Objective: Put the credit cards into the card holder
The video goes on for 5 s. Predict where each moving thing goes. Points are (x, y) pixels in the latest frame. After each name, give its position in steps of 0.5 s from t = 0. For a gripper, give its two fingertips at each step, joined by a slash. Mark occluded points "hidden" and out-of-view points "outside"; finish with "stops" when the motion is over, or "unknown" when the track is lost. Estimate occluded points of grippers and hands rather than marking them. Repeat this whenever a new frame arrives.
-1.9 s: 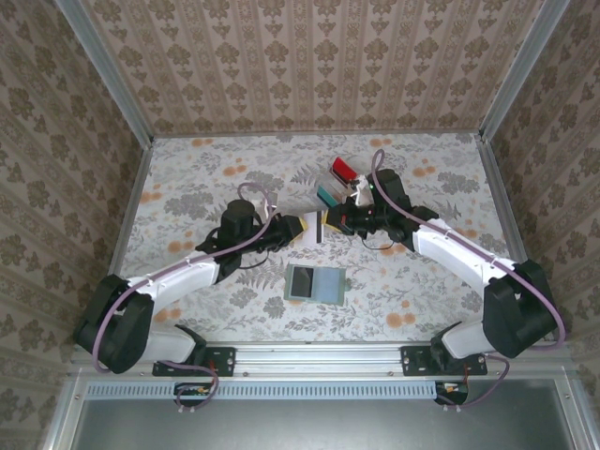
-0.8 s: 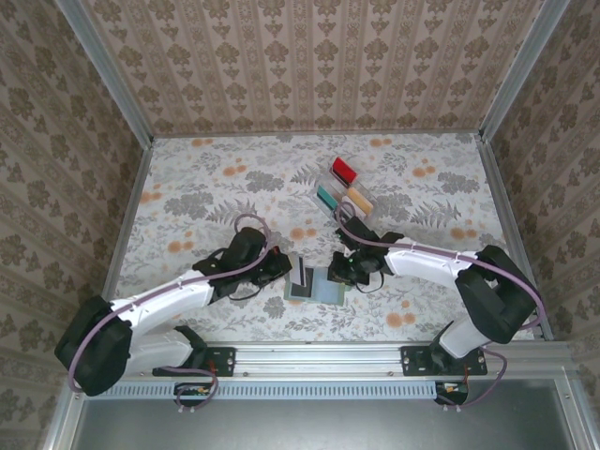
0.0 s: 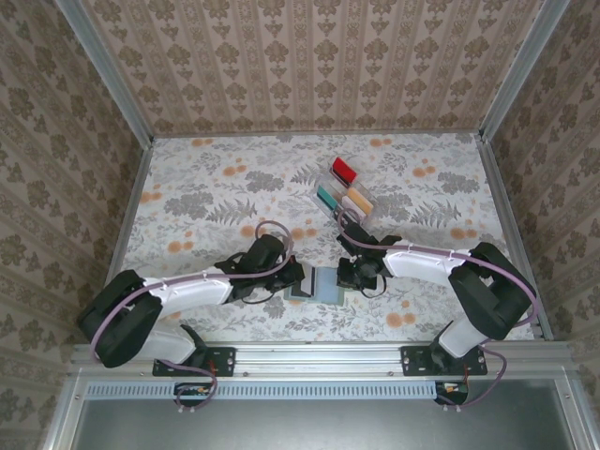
white card with black stripe: (304, 279) (313, 283) (318, 284) (323, 284) stops
robot's left gripper: (302, 274)/(302, 274) (306, 280)/(306, 280) (312, 280)/(314, 280) (316, 282)/(324, 281) (318, 281)/(327, 280) (315, 279)/(328, 278) (306, 271)/(324, 270) (284, 248)/(304, 243) (278, 249)/(298, 243) stops
robot's right gripper: (342, 284)/(345, 285) (342, 284)/(345, 285) (342, 284)/(345, 285) (342, 284)/(345, 285) (340, 283)/(343, 284) (341, 275)/(348, 278) (358, 231)/(371, 234) (359, 196)/(375, 192) (361, 202)/(373, 197) (365, 201)/(374, 195) (368, 197)/(375, 192)

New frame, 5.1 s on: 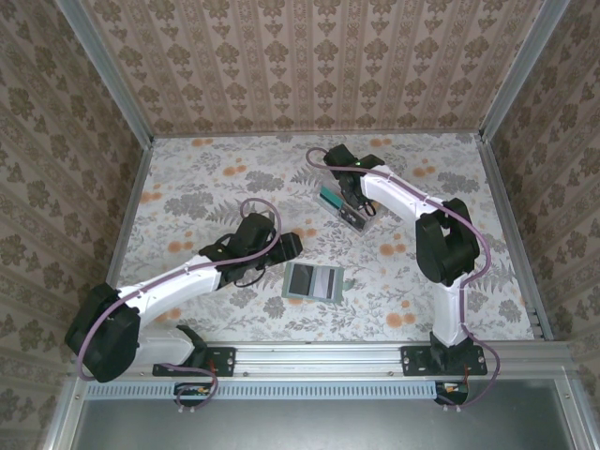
robot's right gripper: (369, 196)/(374, 192) (372, 193)/(374, 191) (373, 190)/(374, 190) (368, 189)/(377, 184) (366, 194)/(375, 188) (367, 197)/(376, 191) (372, 193)/(380, 188) (375, 191)/(380, 187) stops

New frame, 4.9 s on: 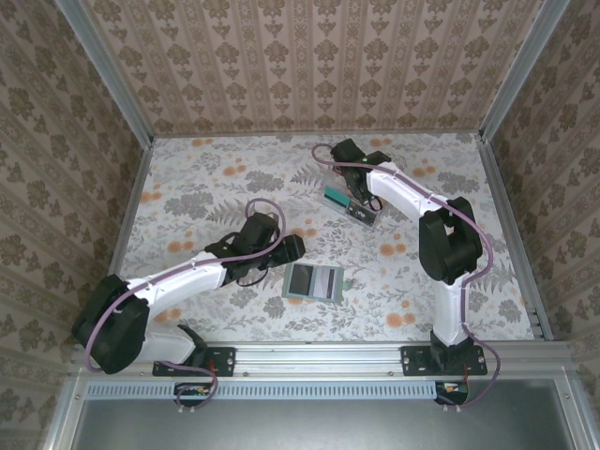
orange card with black stripe: (372, 193) (372, 193) (372, 193) (369, 194) (353, 210) (351, 216) (351, 216) (351, 216) (351, 215) (352, 213) (348, 215)
clear tiered stand with coloured cards: (356, 190) (356, 190) (356, 190) (352, 191) (339, 202) (337, 205) (337, 205) (338, 205) (340, 205) stops
robot's right gripper: (379, 187)/(380, 187) (374, 186)/(379, 184) (374, 174)/(392, 172) (366, 182)/(382, 184) (354, 203)/(369, 205) (350, 210)/(364, 208) (345, 211)/(357, 204) (349, 211)/(360, 204) (355, 207)/(360, 204) (359, 202)/(360, 201) (359, 204)/(359, 204)

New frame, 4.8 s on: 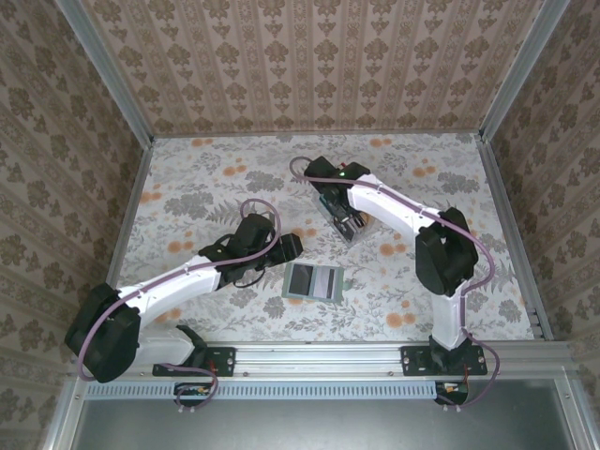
orange card with black stripe: (352, 213) (340, 219) (323, 225) (314, 216) (310, 213) (313, 215) (316, 218) (334, 248) (349, 278) stops
robot's left gripper: (277, 252)/(297, 246) (278, 251)/(298, 244) (291, 232)/(305, 222) (303, 221)/(305, 219) (299, 217)/(303, 214) (300, 211)/(300, 211) (293, 221)/(300, 213) (273, 256)/(292, 246) (276, 273)/(296, 267) (278, 278)/(296, 274) (279, 278)/(294, 275)
robot's right gripper: (358, 205)/(359, 205) (356, 203)/(357, 203) (328, 220)/(329, 220) (318, 213)/(319, 213) (317, 209)/(317, 210) (313, 209)/(316, 213) (312, 211)/(312, 212) (340, 256)/(340, 256) (348, 276)/(348, 276) stops

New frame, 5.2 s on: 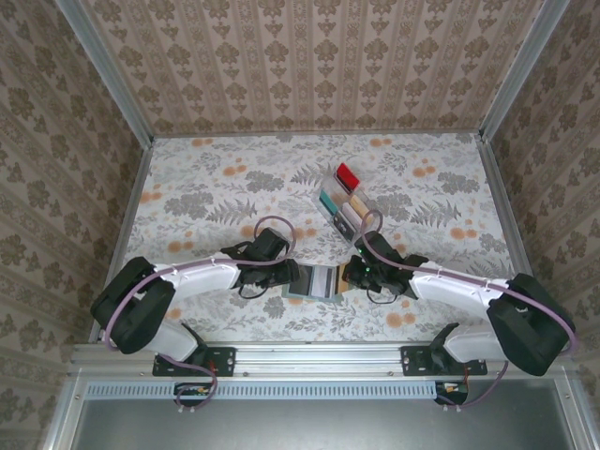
white card with black stripe: (322, 281) (318, 280) (316, 279) (314, 280) (309, 281) (304, 282) (302, 282) hidden hidden hidden hidden
orange card with black stripe: (345, 278) (337, 275) (329, 266) (333, 267) (331, 271) (325, 276) (316, 278) (310, 278) (311, 277) (306, 281) (307, 282)
green card holder wallet: (312, 282) (312, 282) (320, 283) (325, 284) (323, 284) (319, 283) (318, 282) (317, 279) (318, 279) stops
robot's right gripper: (345, 276)/(345, 276) (336, 273)/(336, 273) (329, 262)/(329, 262) (329, 264)/(329, 264) (334, 270)/(335, 270) (328, 275)/(329, 275) (316, 277)/(317, 278) (310, 277)/(311, 277) (312, 276)/(313, 277) (307, 280)/(309, 280) (311, 279)/(317, 281)

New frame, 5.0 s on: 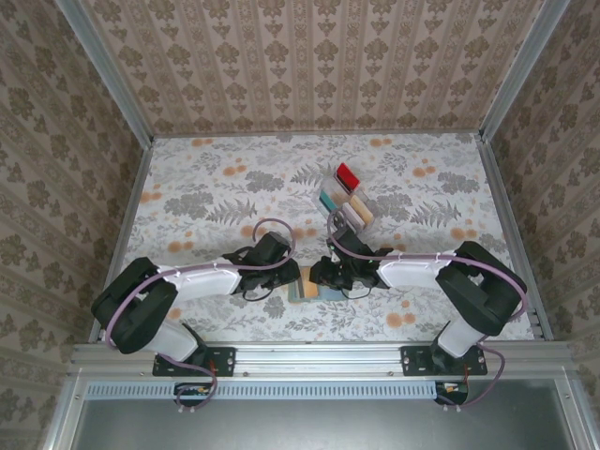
robot's left gripper: (286, 275)/(295, 272) (288, 275)/(296, 272) (285, 275)/(295, 271) (279, 268)/(294, 262) (283, 254)/(299, 248) (282, 254)/(297, 247) (281, 254)/(298, 247) (280, 254)/(296, 248) stops
robot's right gripper: (311, 279)/(317, 281) (312, 284)/(314, 285) (312, 280)/(318, 282) (347, 227)/(359, 228) (344, 218)/(353, 215) (345, 218)/(354, 214) (346, 217)/(355, 213) (342, 223)/(350, 218) (344, 223)/(350, 217) (348, 218)/(351, 216) (351, 213)/(351, 213)

